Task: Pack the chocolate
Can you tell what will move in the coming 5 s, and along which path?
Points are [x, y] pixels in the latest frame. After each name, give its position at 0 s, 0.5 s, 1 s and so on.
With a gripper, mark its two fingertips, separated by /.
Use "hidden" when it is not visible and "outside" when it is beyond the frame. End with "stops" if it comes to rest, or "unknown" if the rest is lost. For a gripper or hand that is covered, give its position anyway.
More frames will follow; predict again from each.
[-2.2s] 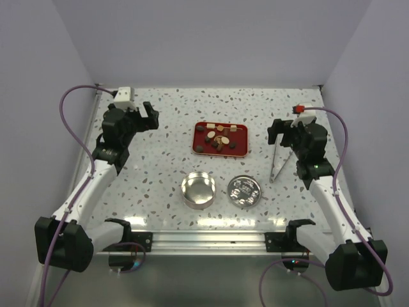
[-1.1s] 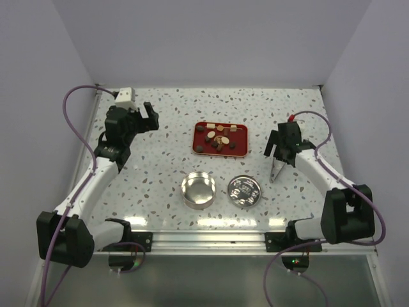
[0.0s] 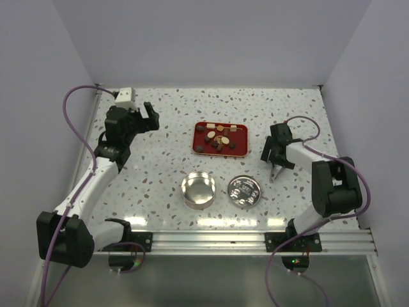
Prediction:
metal tongs: [281, 159] [280, 153] [279, 148] [279, 141] [265, 136] [249, 141] [246, 151] [248, 156] stops
robot's right gripper: [267, 160]/[285, 166] [271, 161]/[279, 163] [272, 157]/[280, 159] [274, 148]/[282, 150] [265, 138]/[273, 139] [245, 147]/[251, 147] [246, 157]/[253, 156] [247, 162]/[254, 161] stops

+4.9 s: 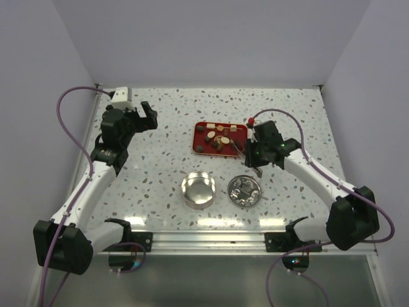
metal tongs: [245, 159] [245, 152] [239, 162] [235, 175] [231, 187] [226, 175] [220, 162] [220, 153] [224, 146] stops
dark round chocolate: [235, 145] [231, 139] [218, 152] [210, 168] [201, 183] stops
robot's right gripper: [246, 164]/[251, 163] [247, 158]/[252, 157] [239, 167]/[243, 165] [235, 185]/[238, 183] [236, 192]/[240, 189] [235, 191]/[240, 187] [225, 170]/[229, 166] [221, 158]/[227, 155] [225, 150]/[231, 147] stops

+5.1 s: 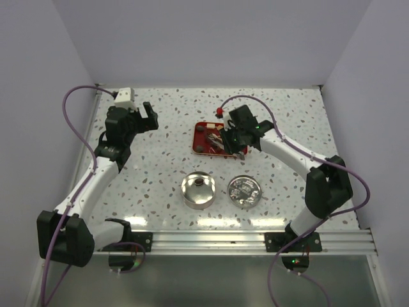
metal tongs: [224, 146] [224, 142] [228, 158] [226, 182] [224, 185] [224, 181] [213, 154] [219, 141] [225, 141] [229, 141] [230, 142]
dark square chocolate: [208, 139] [204, 133] [200, 149] [194, 179] [190, 194] [190, 199] stops
robot's right gripper: [226, 151]/[230, 148] [226, 147]/[230, 145] [233, 163]/[236, 160] [231, 186]/[233, 183] [228, 191]/[232, 186] [228, 187]/[232, 182] [215, 160]/[220, 156] [221, 146]/[227, 143] [227, 147]/[233, 144] [231, 144]/[237, 142] [230, 147]/[236, 144]

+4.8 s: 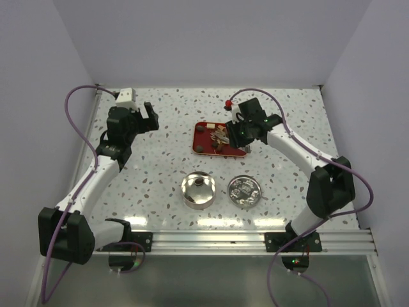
metal tongs: [229, 141] [231, 143] [232, 143] [232, 143] [231, 141] [228, 159] [231, 179] [231, 180] [231, 173] [231, 155] [238, 145]
white oval chocolate: [213, 136] [214, 135] [217, 132] [217, 132] [211, 130] [202, 151] [202, 175] [201, 187] [202, 199] stops
robot's right gripper: [231, 145]/[237, 142] [231, 148]/[237, 145] [234, 147]/[239, 145] [234, 147]/[238, 145] [233, 146]/[237, 144] [233, 166]/[236, 163] [235, 184]/[238, 181] [235, 186]/[239, 181] [234, 180]/[238, 176] [227, 160]/[232, 157] [240, 147]/[246, 145]

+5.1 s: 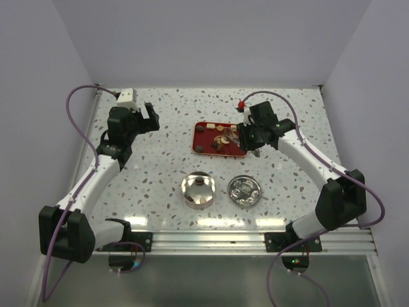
metal tongs: [240, 143] [241, 143] [240, 145] [239, 146] [234, 152] [229, 158] [226, 167] [226, 177] [224, 174] [228, 158] [233, 144]
white oval chocolate: [225, 140] [225, 140] [225, 140] [225, 139] [215, 145] [205, 151] [198, 164] [193, 181] [190, 186] stops
robot's right gripper: [241, 148]/[247, 145] [241, 148]/[249, 145] [239, 151]/[246, 148] [240, 151]/[244, 149] [242, 145]/[247, 143] [233, 158]/[237, 155] [231, 177]/[234, 174] [229, 183]/[234, 178] [228, 179]/[233, 174] [226, 160]/[231, 157] [233, 149]/[240, 146]

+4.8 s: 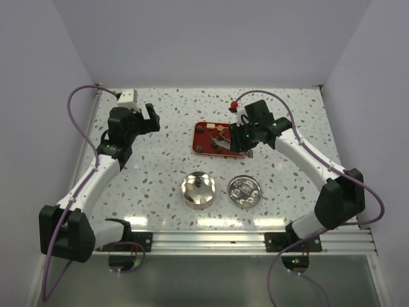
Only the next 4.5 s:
metal tongs: [231, 146] [236, 141] [236, 141] [234, 142] [233, 142] [234, 143] [237, 145] [231, 171] [232, 177] [232, 178]
brown rectangular chocolate: [222, 134] [222, 134] [222, 133] [223, 132] [224, 131] [224, 131] [219, 133] [205, 166] [205, 177] [204, 185]
robot's right gripper: [231, 150]/[237, 147] [236, 146]/[243, 144] [235, 147]/[242, 145] [232, 148]/[239, 147] [231, 146]/[238, 145] [233, 145]/[238, 144] [238, 142]/[243, 141] [234, 175]/[238, 172] [236, 183]/[240, 181] [235, 183]/[240, 180]

